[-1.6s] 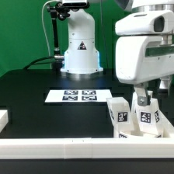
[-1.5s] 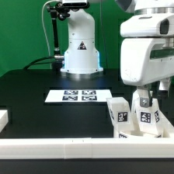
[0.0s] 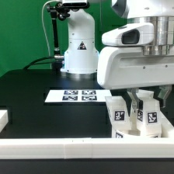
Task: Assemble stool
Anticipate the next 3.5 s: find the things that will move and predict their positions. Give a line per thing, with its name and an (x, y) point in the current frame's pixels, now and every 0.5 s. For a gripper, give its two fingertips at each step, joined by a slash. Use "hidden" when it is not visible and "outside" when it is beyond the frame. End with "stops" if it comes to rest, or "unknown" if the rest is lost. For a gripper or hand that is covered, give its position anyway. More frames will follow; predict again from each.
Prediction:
white tagged stool leg: (149, 117) (152, 117) (152, 117) (153, 118) (153, 118) (154, 118) (157, 118) (159, 118)
white tagged stool leg: (118, 114) (120, 114) (120, 114) (120, 114) (119, 112) (120, 112) (121, 113) (124, 114)
white tagged stool leg: (141, 107) (142, 108) (142, 108) (143, 108) (145, 107) (144, 108) (141, 108) (139, 108)
gripper: (141, 109)/(156, 107) (144, 109)/(162, 109) (145, 108)/(162, 109) (148, 108)/(160, 110) (150, 107)/(157, 111) (153, 107)/(155, 111) (164, 107)/(159, 111) (164, 107)/(158, 111)

